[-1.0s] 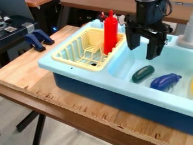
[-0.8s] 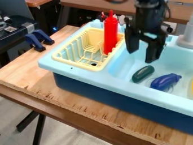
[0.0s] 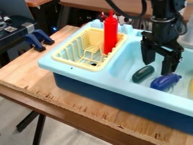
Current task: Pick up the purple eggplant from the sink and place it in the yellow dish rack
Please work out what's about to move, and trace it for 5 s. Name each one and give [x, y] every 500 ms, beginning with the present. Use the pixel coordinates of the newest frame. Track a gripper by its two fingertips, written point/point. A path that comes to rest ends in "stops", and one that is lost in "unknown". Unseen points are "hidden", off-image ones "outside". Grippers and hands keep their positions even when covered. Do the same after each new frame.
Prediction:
purple eggplant: [165, 82] [165, 82] [165, 82] [165, 82] [168, 78] [150, 63] [114, 45] [89, 40] [78, 39] [88, 48] [91, 59]
black robot gripper: [148, 63]/[167, 74] [152, 70]/[171, 80] [158, 76]/[177, 87] [160, 79]/[176, 88] [165, 75]/[178, 83] [147, 60]/[160, 68] [110, 44]/[123, 50] [85, 38]/[98, 43] [73, 37]/[86, 40] [84, 47]/[96, 50] [87, 58]/[99, 62]

